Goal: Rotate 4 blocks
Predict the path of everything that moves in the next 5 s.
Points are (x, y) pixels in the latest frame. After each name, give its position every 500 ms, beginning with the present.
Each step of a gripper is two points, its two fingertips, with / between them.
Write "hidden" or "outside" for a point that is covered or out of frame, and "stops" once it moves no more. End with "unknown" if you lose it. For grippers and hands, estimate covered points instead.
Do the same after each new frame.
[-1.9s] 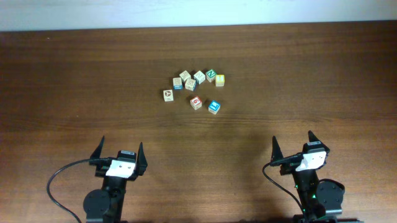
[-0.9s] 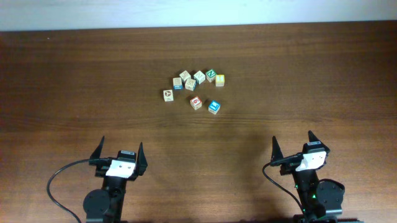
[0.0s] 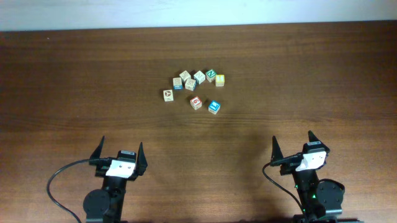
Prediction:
blue letter block: (214, 107) (214, 107) (214, 107) (214, 107) (214, 107) (214, 108) (225, 122) (230, 126) stops
red number block: (196, 103) (196, 103) (196, 103) (196, 103) (196, 103) (196, 103) (196, 103) (196, 103) hidden (215, 123) (218, 128)
robot's left gripper: (103, 138)/(138, 143) (104, 137)/(139, 143) (117, 131)/(151, 143) (121, 84)/(153, 99) (128, 60)/(155, 71) stops
robot's right gripper: (275, 136)/(307, 131) (275, 136)/(308, 130) (272, 136)/(305, 128) (270, 115)/(303, 105) (220, 87)/(243, 77) (208, 98)/(221, 102) (220, 117)/(228, 117) (204, 91)/(219, 89) (193, 105)/(199, 102) (213, 122)/(219, 123) (215, 127)/(225, 127)

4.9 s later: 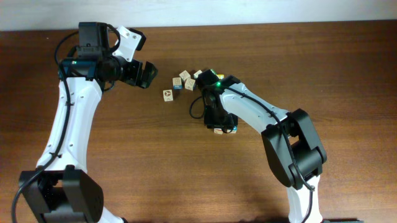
yellow letter block: (220, 81) (220, 81) hidden (203, 107) (208, 122) (209, 127) stops
green N block: (211, 76) (210, 76) (208, 73) hidden (207, 72) hidden hidden hidden hidden (194, 118) (200, 126)
robot's right gripper: (215, 127)/(225, 127) (206, 66)/(223, 66) (215, 79)/(225, 79) (219, 84)/(224, 83) (206, 126)/(211, 125) (200, 96)/(214, 96) (201, 61)/(216, 67) (204, 74)/(212, 76) (209, 72)/(215, 72) (191, 119)/(197, 119) (195, 124)/(206, 123)

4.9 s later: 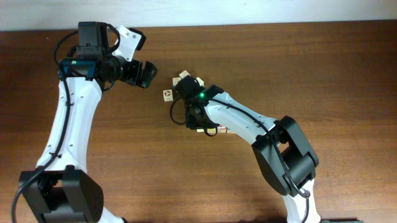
blue letter block: (232, 127) (228, 127) (224, 127) (220, 127) (220, 127) (220, 127) (220, 127) (220, 127) (219, 128) (212, 125) (200, 118)
red number block: (221, 127) (218, 127) (214, 127) (211, 127) (211, 127) (211, 127) (211, 127) (211, 127) (210, 127) (204, 125) (194, 121)
yellow letter block: (211, 127) (208, 127) (205, 127) (202, 128) (202, 128) (202, 128) (202, 128) (202, 128) (201, 128) (196, 126) (188, 123)
green N block: (201, 126) (198, 127) (195, 127) (193, 127) (193, 127) (193, 127) (193, 127) (193, 127) (192, 127) (189, 126) (183, 125)
robot's left gripper: (128, 60)/(155, 71) (128, 60)/(155, 71) (128, 60)/(155, 71) (128, 60)/(155, 71) (128, 56)/(155, 67) (127, 56)/(155, 67) (167, 116)/(167, 116) (186, 125)/(186, 125) (188, 125)/(188, 125) (183, 124)/(183, 124) (177, 124)/(177, 124)
robot's right gripper: (196, 124)/(205, 123) (244, 108)/(255, 110) (235, 125)/(239, 126) (222, 100)/(226, 100) (189, 118)/(190, 118) (191, 119)/(191, 119) (235, 121)/(235, 121) (231, 128)/(231, 128) (227, 128)/(227, 128) (221, 128)/(221, 128) (204, 117)/(204, 117)

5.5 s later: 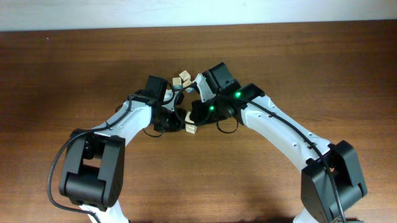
robot's left gripper: (185, 127)/(185, 127) (153, 89)/(153, 89) (91, 52)/(131, 50) (91, 52)/(131, 51) (90, 53)/(131, 51) (90, 52)/(131, 51) (90, 55)/(131, 53) (97, 97)/(136, 106) (109, 135)/(143, 143) stops
robot's right gripper: (191, 118)/(191, 118) (193, 115)/(193, 115) (273, 112)/(290, 109) (318, 138)/(361, 141) (280, 134)/(313, 131) (278, 135)/(310, 132) stops

